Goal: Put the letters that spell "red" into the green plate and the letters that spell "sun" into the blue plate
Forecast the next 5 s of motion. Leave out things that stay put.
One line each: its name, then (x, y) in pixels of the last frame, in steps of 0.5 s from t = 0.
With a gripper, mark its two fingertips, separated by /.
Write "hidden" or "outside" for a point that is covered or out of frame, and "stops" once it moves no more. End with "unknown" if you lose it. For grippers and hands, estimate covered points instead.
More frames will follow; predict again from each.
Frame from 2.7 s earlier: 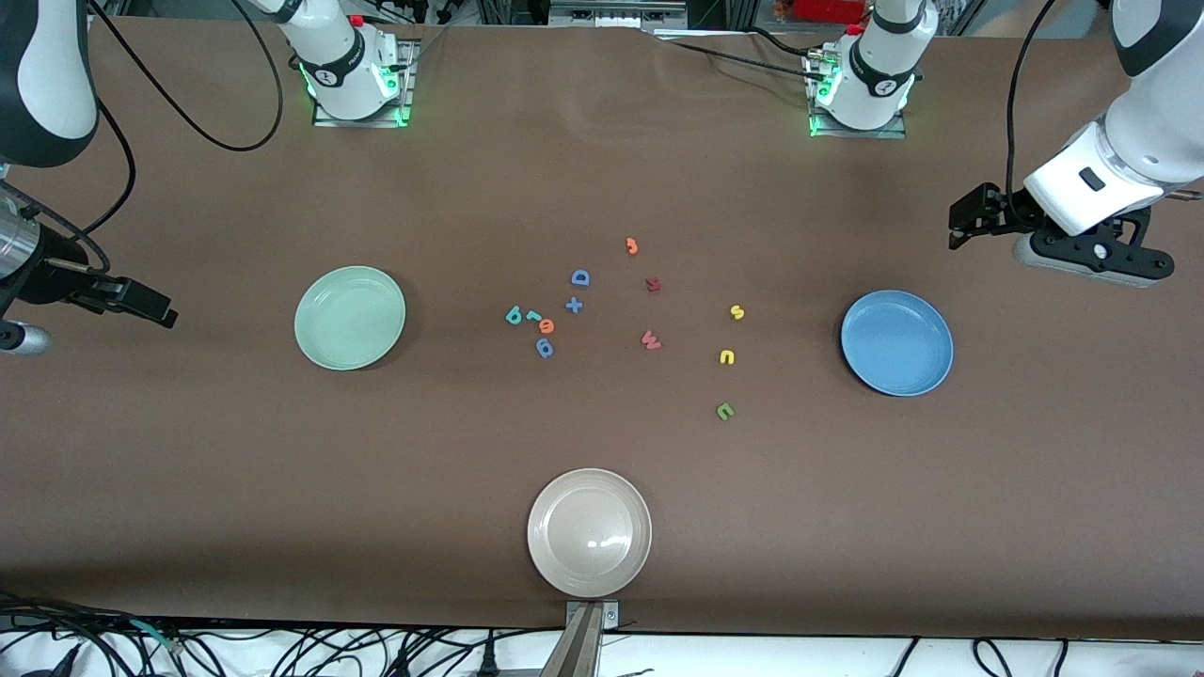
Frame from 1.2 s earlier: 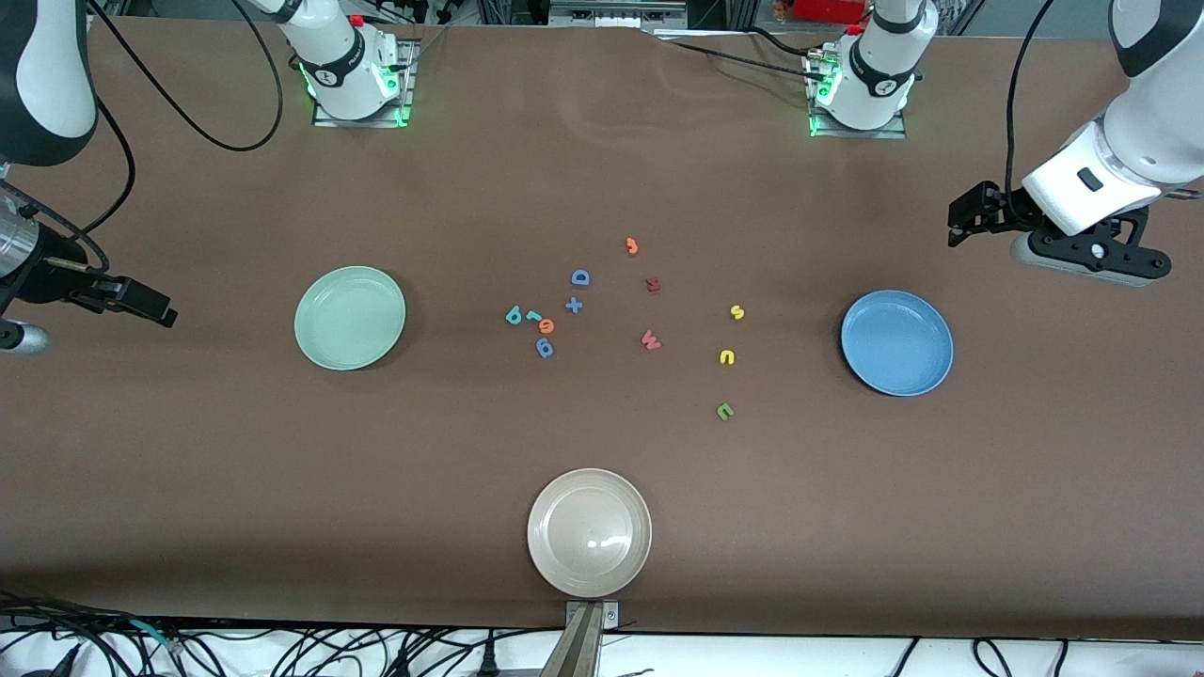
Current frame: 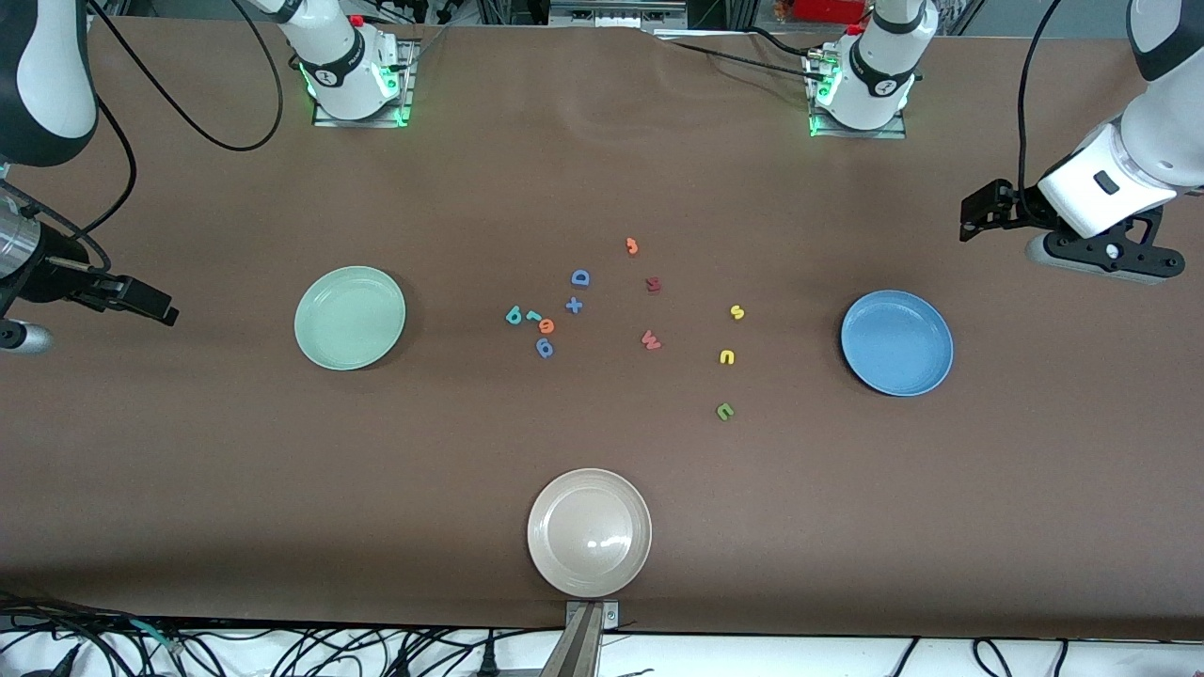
yellow letter s: (737, 312) (737, 312) (737, 312) (737, 312) hidden hidden hidden hidden hidden hidden (867, 361)
robot's left gripper: (964, 234)/(1035, 248) (951, 232)/(1021, 248) (865, 278)/(927, 294) (800, 293)/(857, 307) (724, 290)/(775, 297) (712, 295)/(759, 302) (713, 298)/(756, 306) (721, 305)/(751, 310) (729, 309)/(742, 311) (783, 316)/(798, 319) (882, 340)/(898, 346)
robot's right gripper: (110, 307)/(172, 319) (110, 307)/(173, 319) (111, 307)/(173, 319) (137, 305)/(196, 323) (209, 299)/(263, 325) (271, 306)/(321, 335) (320, 315)/(367, 345) (345, 324)/(392, 353) (405, 325)/(448, 356) (439, 309)/(481, 338) (475, 302)/(514, 330)

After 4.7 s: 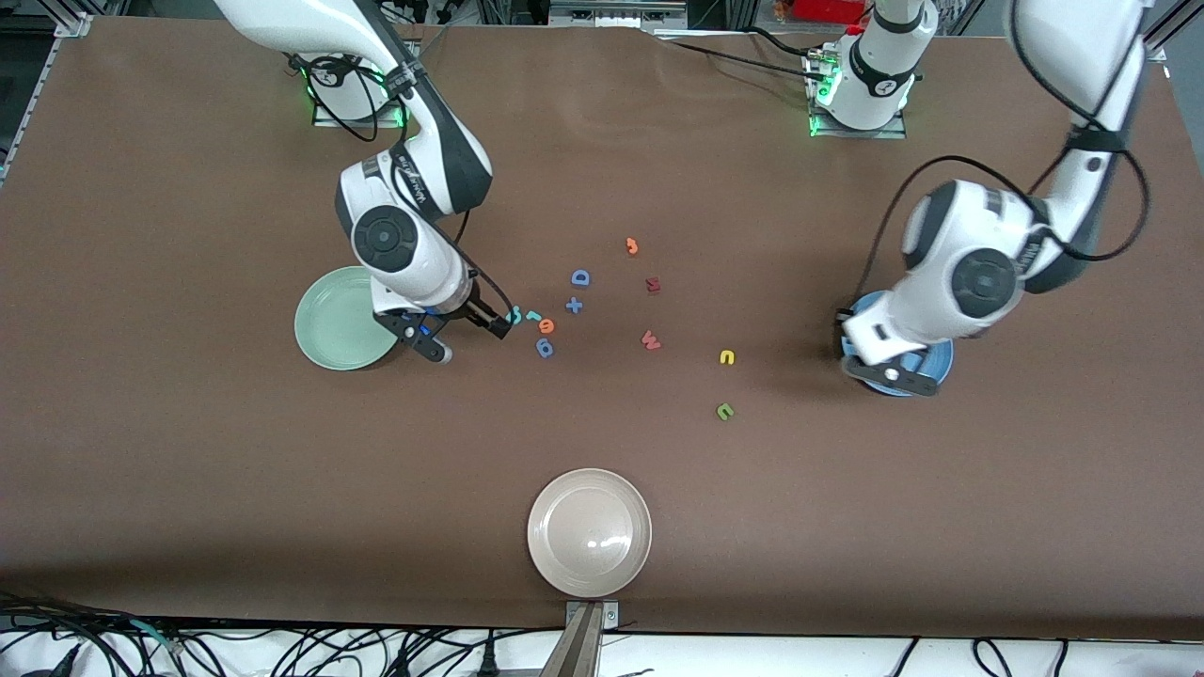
robot's left gripper: (847, 336)/(862, 340) (873, 338)/(896, 346) (840, 330)/(888, 351) (755, 333)/(802, 354) (719, 348)/(764, 363) (711, 350)/(752, 362) (720, 355)/(742, 360) (728, 360)/(740, 363) (768, 364)/(782, 367) (846, 355)/(860, 357) (870, 338)/(902, 340)
robot's right gripper: (456, 300)/(497, 329) (479, 308)/(516, 336) (490, 298)/(525, 327) (494, 299)/(528, 328) (497, 304)/(526, 328) (505, 311)/(520, 323) (508, 314)/(518, 322) (478, 305)/(489, 314) (361, 294)/(375, 301) (312, 284)/(326, 288) (324, 283)/(338, 287)

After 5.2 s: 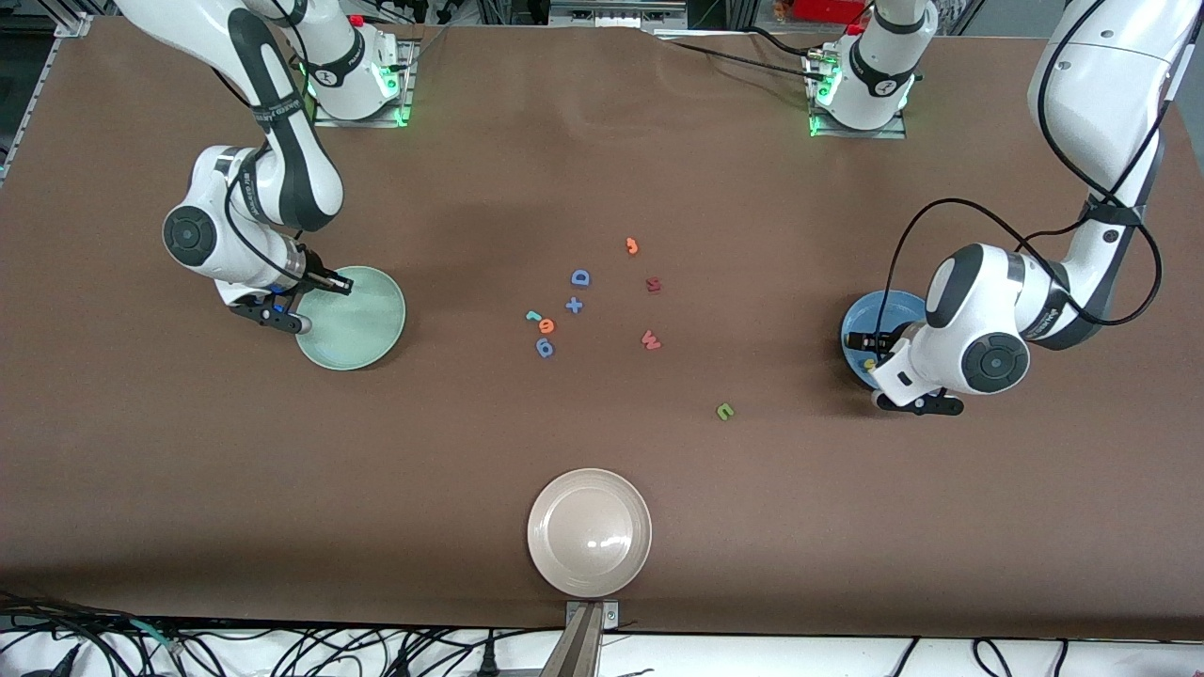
robot's left gripper: (859, 338)/(908, 341) (824, 339)/(875, 348) (751, 376)/(798, 388) (705, 397)/(747, 413) (701, 392)/(740, 409) (716, 404)/(734, 412) (720, 408)/(735, 414) (778, 398)/(795, 403) (923, 378)/(941, 382) (920, 342)/(936, 346) (904, 336)/(949, 350)
robot's right gripper: (336, 283)/(348, 288) (339, 288)/(357, 295) (342, 288)/(383, 304) (390, 298)/(427, 322) (458, 295)/(491, 327) (498, 313)/(525, 343) (512, 304)/(537, 332) stops

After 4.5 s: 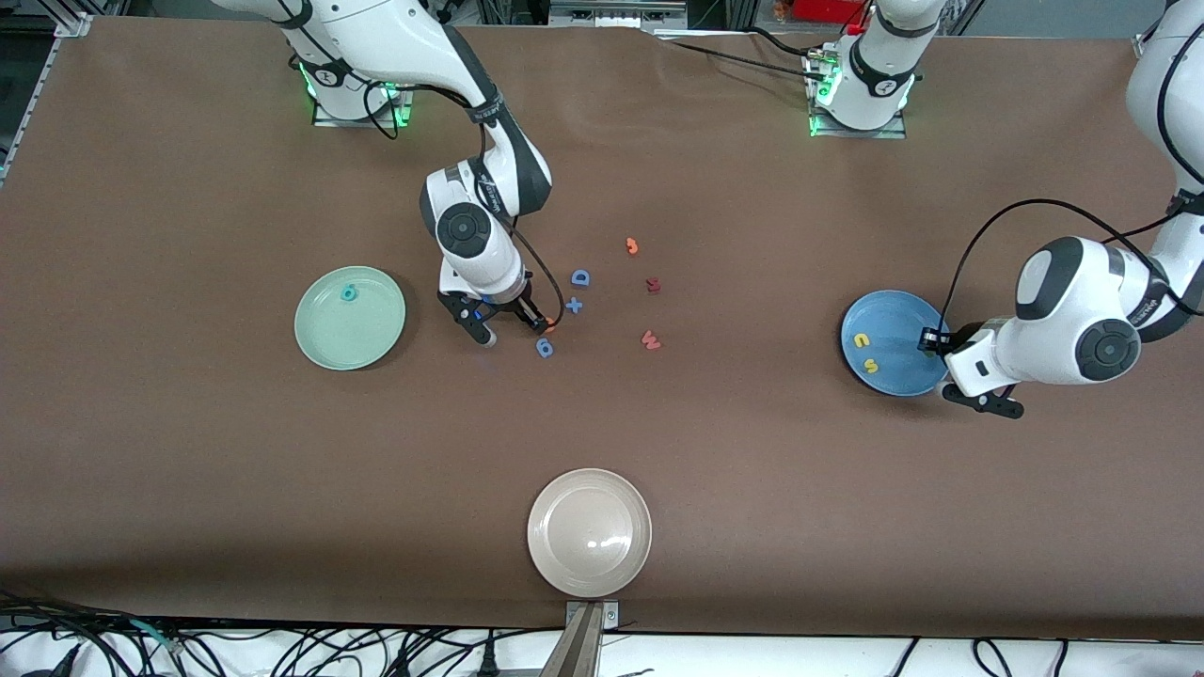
robot's left gripper: (922, 343)/(938, 347) (905, 336)/(948, 349) (924, 337)/(979, 355) (966, 301)/(1037, 321) (991, 265)/(1065, 272) (966, 245)/(1041, 250) (958, 232)/(1032, 238) (945, 233)/(1018, 239) (932, 231)/(1005, 238) stops
robot's right gripper: (516, 303)/(536, 325) (517, 301)/(537, 323) (519, 303)/(537, 322) (523, 304)/(539, 321) (530, 310)/(535, 315) (531, 311)/(537, 317) (494, 304)/(500, 310) (380, 297)/(388, 302) (339, 309)/(347, 313) (364, 317)/(372, 321) (351, 313)/(386, 331)

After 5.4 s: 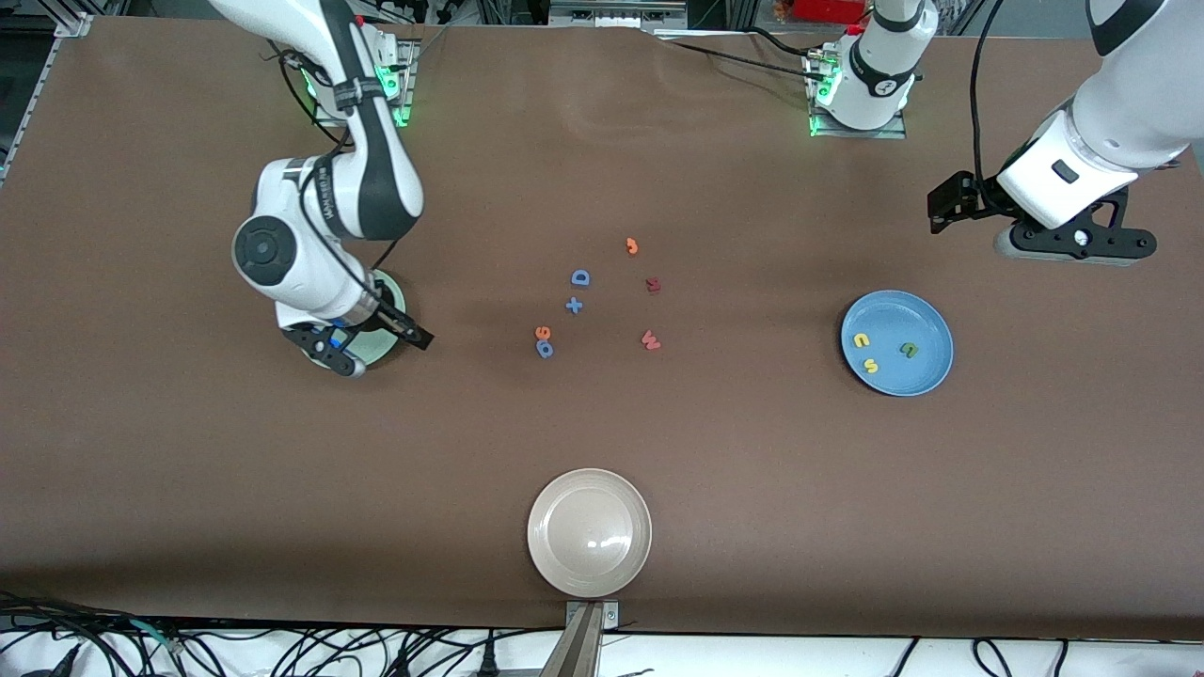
robot's right gripper: (382, 311)/(423, 339) (465, 323)/(502, 354) (509, 331)/(546, 359) (515, 328)/(557, 347) (514, 332)/(558, 344) (521, 325)/(565, 336) (519, 325)/(563, 336) (521, 328)/(559, 340) (526, 332)/(554, 341) stops

